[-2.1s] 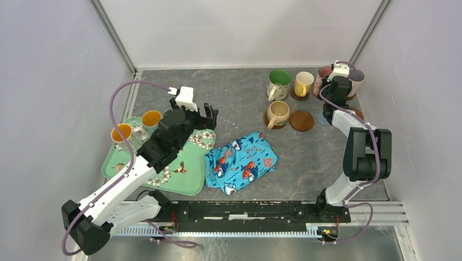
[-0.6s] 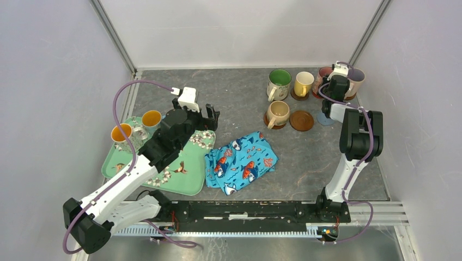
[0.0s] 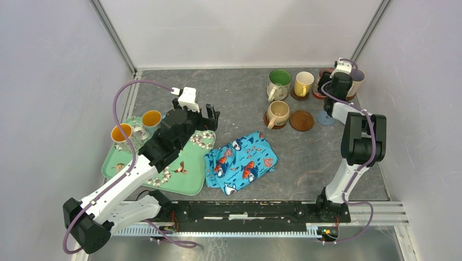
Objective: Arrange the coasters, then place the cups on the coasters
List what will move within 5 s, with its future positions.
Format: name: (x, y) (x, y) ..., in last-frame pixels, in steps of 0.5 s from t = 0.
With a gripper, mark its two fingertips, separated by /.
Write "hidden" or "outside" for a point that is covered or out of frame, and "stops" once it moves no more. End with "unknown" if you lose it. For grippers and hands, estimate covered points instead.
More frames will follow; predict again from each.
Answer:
light blue mug: hidden hidden hidden hidden (178, 138) (178, 139) (178, 142) (178, 144) (175, 145) (171, 145) (168, 145)
robot's left gripper: (197, 107)/(218, 111) (198, 110)/(219, 114) (185, 115)/(207, 113) (177, 118)/(197, 110) (180, 116)/(197, 107) (179, 118)/(196, 108) (185, 122)/(201, 113) (183, 140)/(200, 131) (173, 125)/(191, 114) (159, 111)/(178, 100) (152, 111)/(171, 100)
robot's right gripper: (320, 83)/(332, 86) (323, 82)/(342, 89) (318, 100)/(337, 107) (305, 99)/(327, 104) (284, 107)/(305, 106) (272, 113)/(293, 109) (266, 115)/(286, 110) (254, 120)/(273, 113) (228, 133)/(245, 121) (187, 150)/(199, 133) (174, 154)/(183, 138)

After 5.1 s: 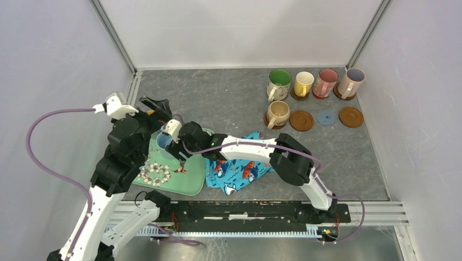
light blue mug: (167, 145) (165, 146) (164, 146) (166, 146) (173, 140) (192, 120) (230, 105) (275, 99) (313, 100) (334, 107) (349, 112)
robot's left gripper: (147, 112)/(166, 100) (143, 111)/(161, 98) (144, 112)/(162, 99) (145, 112)/(163, 100) (145, 111)/(164, 99) (150, 107)/(168, 97) (168, 108)/(188, 101) (181, 108)/(200, 103) (183, 108)/(202, 104) stops
robot's right gripper: (174, 155)/(183, 140) (174, 155)/(180, 146) (175, 151)/(177, 148) (176, 152)/(178, 149) (184, 145)/(186, 142) (203, 125)/(206, 122) (238, 113)/(241, 111) (280, 108)/(284, 107) (321, 114)/(325, 114) (340, 119)/(344, 120) (347, 122)/(351, 124)

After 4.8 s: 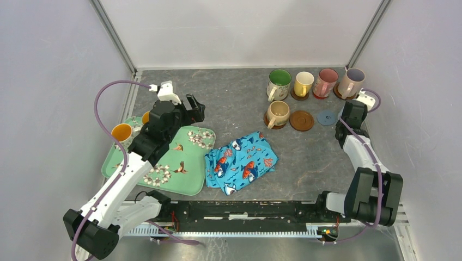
robot's left gripper: (183, 109)/(203, 106) (183, 109)/(203, 106) (183, 109)/(203, 106) (183, 109)/(203, 106) (183, 109)/(203, 106) (183, 109)/(203, 106) (182, 110)/(202, 107) (178, 113)/(198, 109) (162, 125)/(180, 113) (170, 123)/(183, 107) (166, 115)/(177, 100)
robot's right gripper: (346, 122)/(350, 123) (349, 122)/(352, 124) (351, 115)/(354, 117) (350, 118)/(353, 120) (350, 118)/(353, 120) (350, 111)/(359, 117) (351, 102)/(370, 114) (327, 105)/(348, 113) (293, 109)/(315, 109) (283, 113)/(304, 112) (285, 112)/(306, 110)

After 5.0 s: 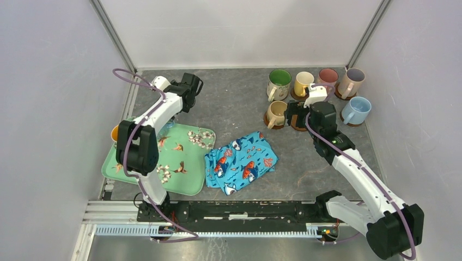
blue mug with orange interior: (160, 125) (161, 126) (158, 130) (156, 135) hidden hidden hidden hidden (199, 135) stops
robot's left gripper: (166, 114)/(177, 99) (164, 119)/(175, 104) (162, 128)/(174, 112) (157, 136)/(171, 121) (149, 143)/(166, 131) (150, 143)/(166, 132) (161, 138)/(164, 136) (172, 137)/(176, 135) (196, 142)/(199, 141) (194, 145)/(205, 141) (178, 131)/(196, 123)
robot's right gripper: (285, 112)/(306, 110) (284, 113)/(305, 111) (281, 114)/(301, 112) (277, 115)/(297, 112) (275, 117)/(295, 114) (278, 118)/(298, 116) (278, 117)/(298, 116) (275, 119)/(294, 117) (266, 125)/(284, 121) (256, 126)/(274, 120) (226, 134)/(243, 125)

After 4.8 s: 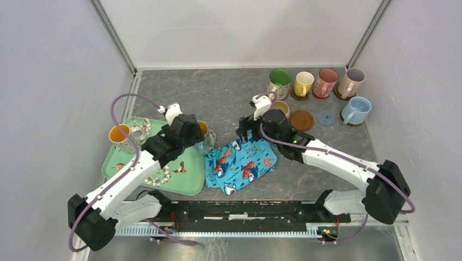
blue mug with orange interior: (202, 136) (200, 136) (198, 136) (197, 136) (196, 136) (194, 135) (194, 129) (211, 114) (253, 100) (303, 96) (326, 102)
robot's left gripper: (183, 139)/(200, 132) (166, 119)/(186, 110) (162, 116)/(182, 106) (159, 115)/(179, 106) (160, 116)/(179, 106) (160, 116)/(180, 106) (159, 113)/(179, 104) (160, 115)/(179, 105) (164, 119)/(184, 110) (170, 118)/(190, 110) (175, 119)/(195, 114)
robot's right gripper: (237, 131)/(254, 122) (204, 144)/(220, 134) (193, 148)/(209, 139) (196, 146)/(207, 139) (198, 145)/(206, 140) (199, 143)/(202, 140) (202, 140)/(205, 137) (215, 123)/(218, 121) (257, 111)/(261, 109) (302, 105)/(307, 104) (326, 115)/(330, 116)

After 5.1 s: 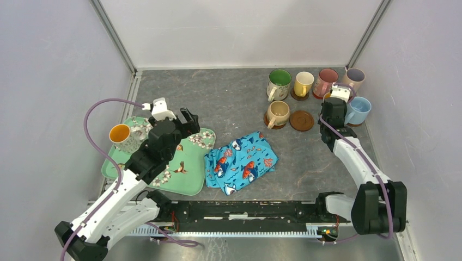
robot's left gripper: (176, 121)/(196, 116) (176, 121)/(196, 116) (177, 121)/(197, 117) (177, 121)/(198, 117) (177, 121)/(198, 117) (177, 121)/(198, 117) (178, 123)/(198, 119) (169, 130)/(189, 121) (143, 139)/(157, 122) (134, 140)/(140, 121) (132, 141)/(136, 125)
robot's right gripper: (327, 115)/(331, 116) (328, 114)/(332, 115) (328, 115)/(332, 116) (327, 116)/(330, 117) (327, 117)/(330, 118) (325, 114)/(333, 116) (322, 109)/(341, 114) (304, 109)/(326, 111) (286, 114)/(307, 112) (282, 115)/(302, 112) (281, 115)/(302, 112)

